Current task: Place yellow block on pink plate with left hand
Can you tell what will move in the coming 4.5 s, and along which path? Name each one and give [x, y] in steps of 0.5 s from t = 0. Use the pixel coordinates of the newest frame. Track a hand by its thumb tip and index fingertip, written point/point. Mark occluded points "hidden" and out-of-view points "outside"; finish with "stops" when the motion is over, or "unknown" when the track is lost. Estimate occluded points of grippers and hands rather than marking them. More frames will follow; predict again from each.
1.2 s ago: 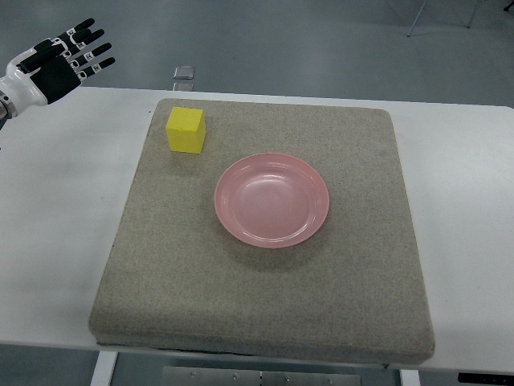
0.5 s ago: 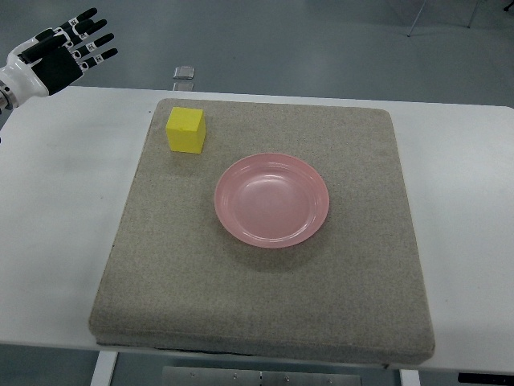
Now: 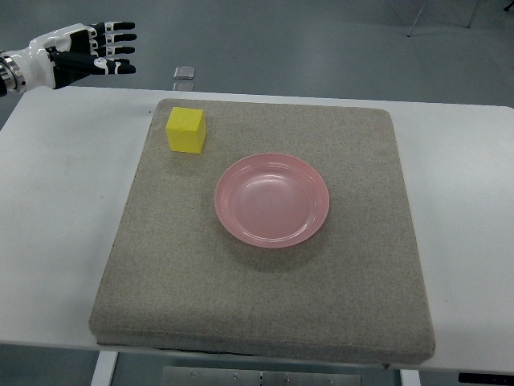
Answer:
yellow block: [186, 130] [186, 130] [186, 130] [186, 121] [186, 112] [213, 132] [259, 175] [259, 188] stops
left robot hand: [134, 69]/[133, 26] [172, 129]/[187, 76] [180, 145]/[201, 92] [181, 135]/[198, 90] [183, 125]/[195, 87] [207, 146]/[225, 112] [248, 189]/[278, 155] [245, 204]/[289, 161] [245, 179]/[287, 120] [223, 137]/[241, 73]

